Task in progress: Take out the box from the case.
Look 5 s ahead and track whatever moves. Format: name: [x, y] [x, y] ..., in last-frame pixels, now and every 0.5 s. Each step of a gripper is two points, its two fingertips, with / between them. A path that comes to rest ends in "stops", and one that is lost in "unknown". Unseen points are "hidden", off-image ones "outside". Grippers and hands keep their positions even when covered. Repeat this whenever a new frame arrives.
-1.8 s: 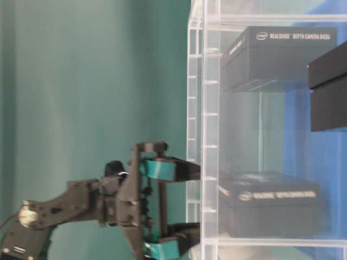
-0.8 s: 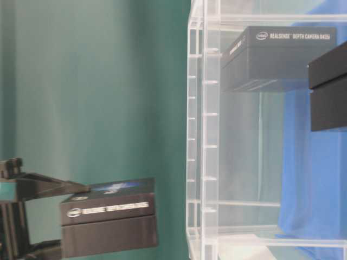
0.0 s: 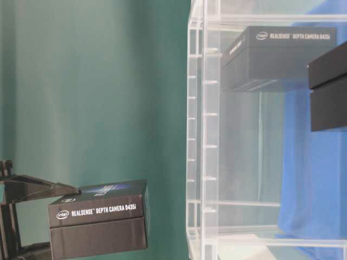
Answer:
black RealSense camera box: [99, 218] [99, 219] [95, 228] [90, 236] [100, 249] [140, 259] [252, 259] hidden hidden hidden hidden
left gripper: [81, 191]/[86, 243] [81, 191]/[86, 244] [76, 198]/[80, 251] [70, 204]/[74, 258] outside outside outside outside outside outside outside

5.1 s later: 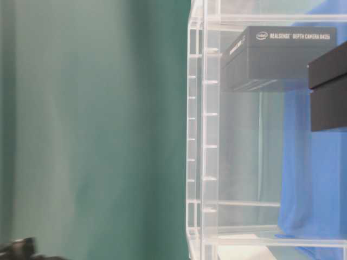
right gripper: outside outside outside outside outside outside outside [177, 3]/[182, 0] [179, 55]/[184, 19] [184, 82]/[189, 36] [186, 86]/[190, 40]

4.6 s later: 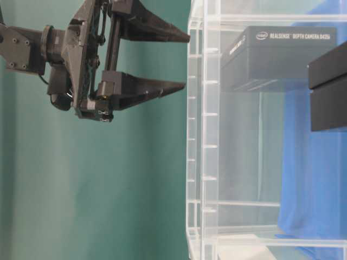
black RealSense camera box: [278, 60] [278, 60] [278, 60] [278, 60] [278, 60] [278, 61] [278, 59] [278, 58] [272, 57] [258, 56] [245, 54]
right gripper: [185, 85]/[190, 39] [186, 87]/[191, 40] [187, 88]/[191, 41] [194, 88]/[198, 41] [218, 88]/[223, 40] [239, 89]/[244, 41] [248, 86]/[252, 38] [254, 85]/[258, 37] [248, 84]/[252, 36] [234, 82]/[238, 34] [219, 80]/[223, 32]

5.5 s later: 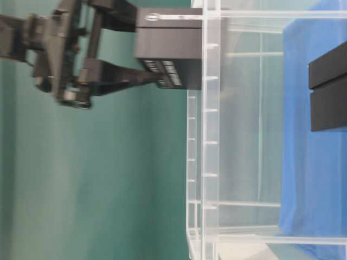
black RealSense camera box: [183, 48] [125, 45] [123, 44] [123, 44] [123, 44] [123, 44] [119, 27] [119, 5] [135, 0] [159, 0] [297, 0]
right gripper: [163, 76]/[169, 28] [107, 74]/[113, 25] [105, 74]/[110, 24] [105, 74]/[110, 24] [105, 74]/[110, 24] [104, 73]/[110, 23] [96, 55]/[102, 4] [82, 32]/[88, 0] outside outside outside

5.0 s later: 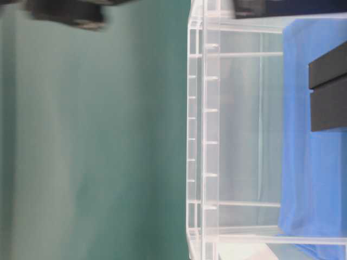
black RealSense camera box: [296, 0] [339, 0] [341, 0] [343, 0] stops
right gripper: outside outside outside outside outside [209, 0]/[206, 0] [165, 0]/[161, 0] outside outside outside outside

